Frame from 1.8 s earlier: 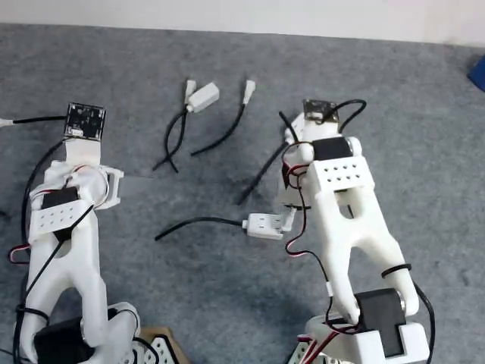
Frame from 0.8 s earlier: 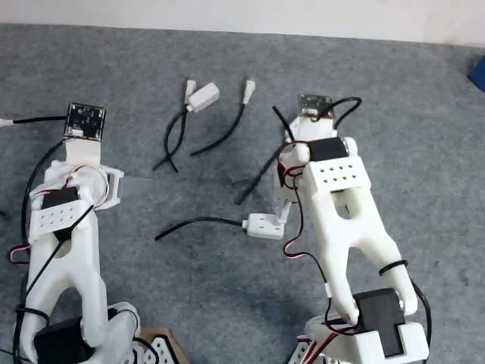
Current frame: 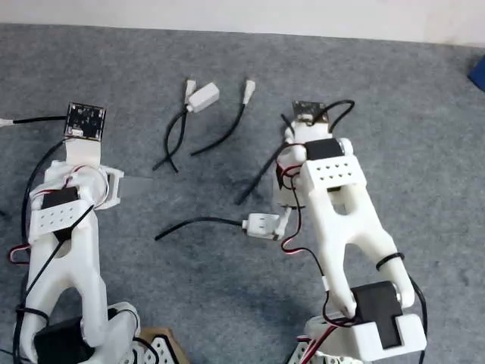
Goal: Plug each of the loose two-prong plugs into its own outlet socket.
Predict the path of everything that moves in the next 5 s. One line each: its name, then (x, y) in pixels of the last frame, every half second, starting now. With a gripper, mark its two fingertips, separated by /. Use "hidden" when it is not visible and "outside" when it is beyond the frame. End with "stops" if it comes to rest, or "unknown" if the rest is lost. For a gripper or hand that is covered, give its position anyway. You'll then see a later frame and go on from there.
white plug with black cord: (290, 180) (291, 194) (292, 205) (293, 206) (288, 192) (277, 158) (267, 124) (230, 94) (218, 98) (216, 104) (218, 111)
left gripper: (155, 182)/(98, 184) (155, 182)/(98, 185) (155, 186)/(98, 187) (155, 191)/(98, 192) (156, 190)/(99, 191) (160, 185)/(103, 185) (164, 180)/(108, 180) (198, 181)/(131, 177) (211, 186)/(142, 180) (211, 185)/(145, 179) (212, 188)/(147, 180)
right gripper: (286, 204)/(293, 206) (291, 212)/(298, 213) (296, 220)/(303, 220) (297, 221)/(303, 221) (291, 211)/(298, 211) (282, 184)/(289, 185) (273, 157)/(280, 158) (238, 134)/(245, 135) (227, 142)/(234, 142) (226, 148)/(234, 148) (228, 153)/(236, 153)

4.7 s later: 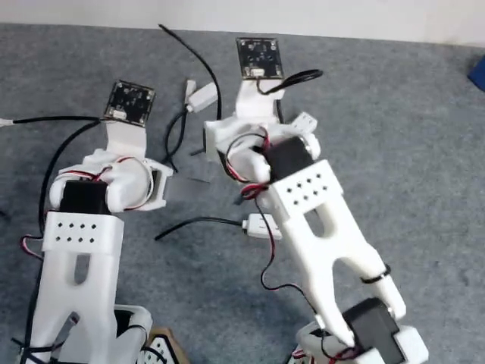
white plug with black cord: (214, 105) (221, 115) (228, 125) (236, 136) (254, 134) (276, 163) (262, 154) (238, 134) (212, 129) (205, 133) (207, 136)
left gripper: (211, 188)/(145, 180) (214, 188)/(148, 180) (216, 189)/(151, 180) (217, 186)/(152, 177) (212, 183)/(149, 175) (186, 189)/(125, 186) (195, 197)/(135, 190) (215, 206)/(154, 192) (224, 209)/(164, 192) (219, 205)/(160, 190) (212, 202)/(153, 188)
right gripper: (225, 148)/(233, 148) (230, 156)/(238, 156) (236, 165)/(243, 165) (242, 173)/(250, 173) (259, 170)/(267, 170) (276, 195)/(283, 196) (262, 186)/(269, 187) (241, 165)/(248, 166) (216, 160)/(224, 160) (209, 165)/(217, 164) (208, 165)/(216, 165)

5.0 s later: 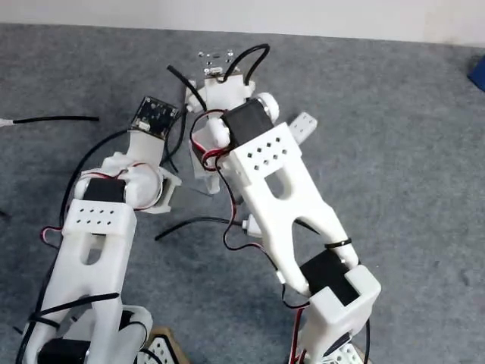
white plug with black cord: (207, 136) (259, 125) (269, 160) (289, 164) (295, 172) (293, 173) (292, 171) (292, 171) (292, 171) (297, 150) (272, 124)
left gripper: (212, 202)/(153, 188) (187, 200)/(128, 192) (172, 194)/(113, 191) (173, 194)/(113, 191) (173, 195)/(113, 192) (174, 197)/(114, 193) (174, 198)/(114, 194) (174, 198)/(114, 194) (174, 198)/(114, 194) (192, 201)/(134, 194) (227, 204)/(168, 189)
right gripper: (208, 165)/(216, 165) (257, 156)/(264, 157) (266, 191)/(273, 192) (285, 196)/(292, 197) (290, 204)/(297, 205) (288, 207)/(295, 208) (288, 206)/(295, 207) (288, 205)/(295, 207) (288, 205)/(295, 206) (294, 190)/(302, 192) (269, 166)/(277, 167)

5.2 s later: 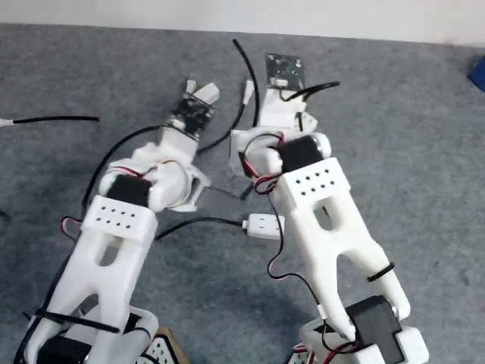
white plug with black cord: (253, 115) (236, 124) (237, 130) (266, 159) (268, 177) (268, 175) stops
left gripper: (242, 205)/(181, 187) (246, 216)/(191, 190) (237, 202)/(186, 183) (184, 188)/(130, 180) (164, 187)/(109, 184) stops
right gripper: (249, 157)/(257, 158) (236, 163)/(244, 163) (236, 165)/(243, 165) (261, 189)/(268, 189) (262, 204)/(269, 205) (262, 203)/(269, 203) stops

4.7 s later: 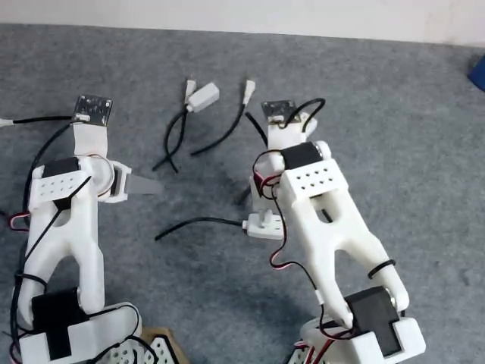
white plug with black cord: (265, 174) (265, 172) (265, 171) (262, 174) (257, 180) (258, 199) (285, 165) (311, 160) (305, 173) (291, 189) (291, 189)
white outlet socket with black cord: (231, 226) (231, 226) (231, 226) (230, 228) (230, 233) (233, 251) (233, 261) stops
left gripper: (164, 187)/(109, 184) (164, 187)/(109, 184) (164, 187)/(109, 184) (164, 187)/(109, 184) (164, 187)/(109, 184) (164, 187)/(109, 184) (165, 185)/(111, 182) (205, 197)/(151, 183) (225, 245)/(190, 210) (237, 301)/(227, 244) (252, 317)/(253, 259)
right gripper: (262, 201)/(269, 201) (262, 200)/(269, 200) (262, 200)/(269, 200) (259, 203)/(266, 203) (257, 211)/(263, 210) (258, 225)/(265, 224) (289, 180)/(296, 180) (311, 172)/(318, 173) (306, 194)/(323, 192) (295, 220)/(324, 213) (338, 212)/(367, 221)

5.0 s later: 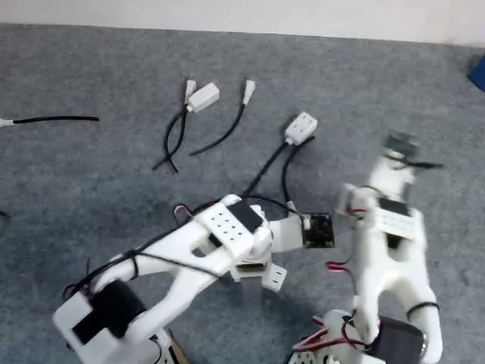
white outlet socket with black cord: (233, 262) (232, 262) (220, 248) (201, 228) (202, 233) (209, 234) (215, 228) (216, 224) (215, 219) (206, 210) (195, 202)
left gripper: (252, 317)/(253, 259) (259, 302)/(262, 261) (253, 271)/(255, 244) (234, 242)/(233, 218) (235, 259)/(232, 225) (226, 263)/(214, 215) (192, 246)/(164, 202) (172, 236)/(141, 201) (168, 220)/(136, 193) (148, 203)/(119, 176) (143, 184)/(115, 153)
right gripper: (338, 212)/(367, 221) (375, 220)/(400, 233) (397, 224)/(420, 239) (383, 219)/(408, 234) (349, 211)/(377, 221) (314, 196)/(343, 200) (291, 187)/(321, 187) (290, 193)/(319, 191) (289, 194)/(318, 192) (289, 194)/(318, 193) (293, 193)/(322, 193)

